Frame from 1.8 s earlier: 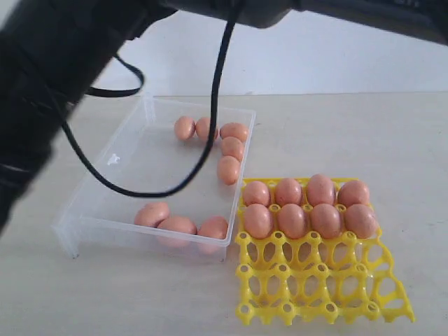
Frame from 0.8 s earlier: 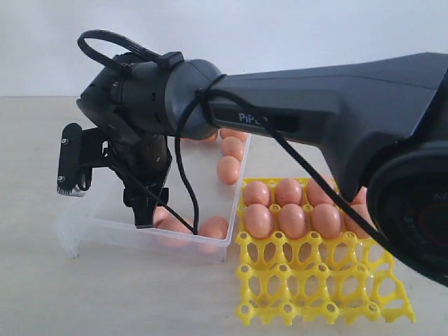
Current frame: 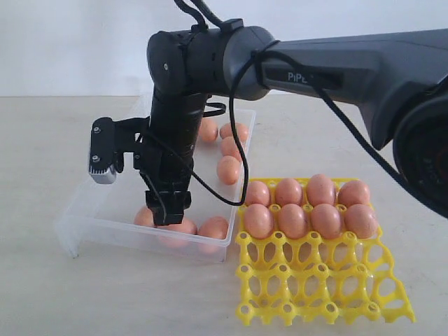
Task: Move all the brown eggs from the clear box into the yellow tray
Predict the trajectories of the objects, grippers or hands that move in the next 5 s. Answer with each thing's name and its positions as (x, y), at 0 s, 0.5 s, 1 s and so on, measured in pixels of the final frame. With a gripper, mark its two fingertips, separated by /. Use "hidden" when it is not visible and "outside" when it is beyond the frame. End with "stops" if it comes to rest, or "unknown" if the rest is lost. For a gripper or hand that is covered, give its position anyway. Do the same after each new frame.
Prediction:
brown egg: (152, 216) (152, 216) (149, 215) hidden hidden (275, 168) (260, 214) (258, 239) (260, 250) stops
robot's right gripper: (160, 222)/(157, 189) (146, 220)/(136, 188) (150, 234)/(142, 202) (146, 226)/(148, 202) (153, 120)/(176, 103) (264, 145)/(292, 143) (235, 220)/(259, 214) (239, 254)/(262, 238) (240, 260)/(262, 241) (229, 242)/(259, 215) (273, 218)/(273, 218)

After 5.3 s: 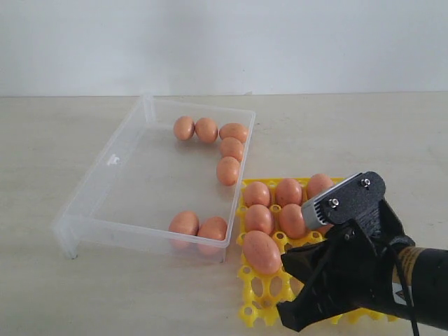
brown egg: (261, 252) (261, 252) (262, 250) (263, 246) (259, 240) (259, 240) (259, 240) (259, 240) (262, 242) stops
brown egg: (183, 229) (183, 229) (183, 229) (183, 229) (183, 229) (183, 229) (183, 229) (183, 229) (174, 234) (185, 233) (185, 233)
robot's right gripper: (287, 259)/(288, 259) (277, 254)/(277, 254) (271, 273)/(271, 273) (264, 265)/(264, 265) (233, 145)/(233, 145) (190, 106)/(190, 106) (170, 165)/(184, 154) (148, 163)/(173, 144) (193, 214)/(211, 187) (153, 195)/(181, 176) (183, 223)/(192, 192)

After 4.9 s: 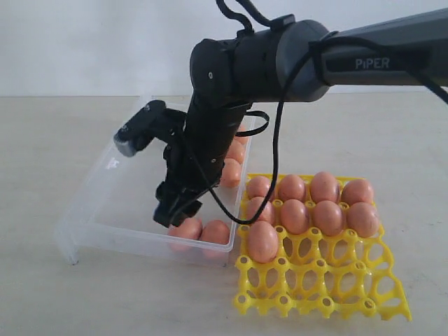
brown egg: (185, 233) (184, 234) (180, 234) (172, 225) (164, 172) (295, 99) (332, 183) (308, 219) (299, 234) (302, 241) (302, 246)
robot's right gripper: (171, 219)/(189, 192) (194, 229)/(179, 198) (191, 248)/(171, 220) (185, 250)/(172, 227) (156, 195)/(164, 171) (282, 93)/(313, 85) (306, 195)/(334, 189) (286, 248)/(312, 234) (280, 245)/(306, 232) (278, 236)/(307, 222) (280, 136)/(289, 132)

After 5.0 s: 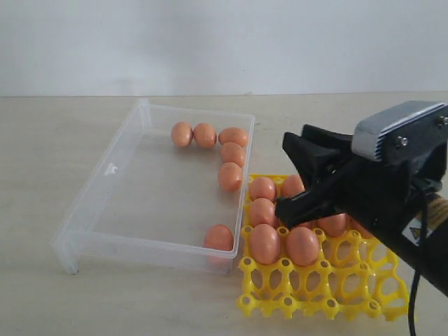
brown egg: (265, 244) (265, 244) (265, 244) (265, 244) (265, 244) (265, 244) (269, 244) (276, 245) stops
brown egg: (302, 246) (302, 246) (302, 246) (302, 246) (302, 246) (302, 246) (307, 246) (314, 248) stops
brown egg: (230, 176) hidden (230, 176) (230, 176) (230, 176) (230, 176) (235, 177) (242, 178) stops
clear plastic box: (165, 188) (165, 188) (165, 188) (165, 188) (165, 188) (165, 188) (170, 187) (178, 186) stops
yellow egg tray: (321, 251) (321, 251) (321, 251) (321, 251) (321, 251) (321, 251) (325, 251) (333, 253) stops
robot's right gripper: (285, 139)/(300, 133) (203, 149)/(203, 148) (155, 160)/(180, 140) (159, 178)/(179, 159) (180, 162)/(194, 140) (217, 154)/(230, 131) (218, 176)/(230, 154) (224, 166)/(225, 166) (217, 125)/(219, 124) (215, 201)/(238, 174) (227, 190)/(241, 171)

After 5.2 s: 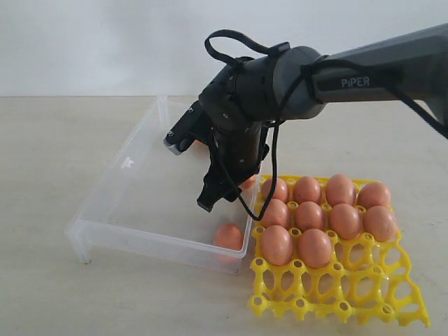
brown egg: (243, 178) (242, 185) (232, 177) (193, 146) hidden hidden (376, 196) hidden hidden (323, 159) hidden
robot's right gripper: (228, 194)/(246, 167) (227, 195)/(246, 172) (227, 192)/(244, 172) (176, 148)/(202, 135) (116, 147)/(140, 119) (193, 139)/(221, 114) (361, 188)/(401, 185) outside outside (291, 177)/(322, 145) (379, 210)/(413, 205)

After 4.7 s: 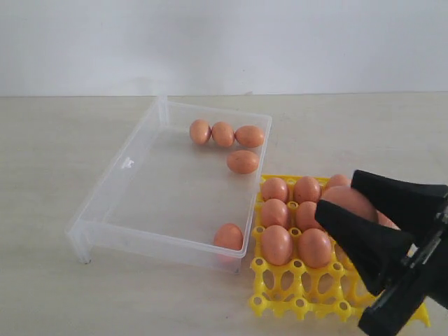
brown egg: (348, 211) hidden hidden hidden hidden hidden hidden hidden (349, 252) stops
robot's right gripper: (320, 207)/(351, 181) (362, 252)/(394, 247) (343, 251)/(376, 248) (325, 239)/(356, 234) (326, 234)/(357, 228) (323, 206)/(353, 198) (323, 214)/(352, 205) (322, 221)/(351, 212) (322, 223)/(351, 213) (347, 144)/(366, 141) (322, 268)/(322, 268)

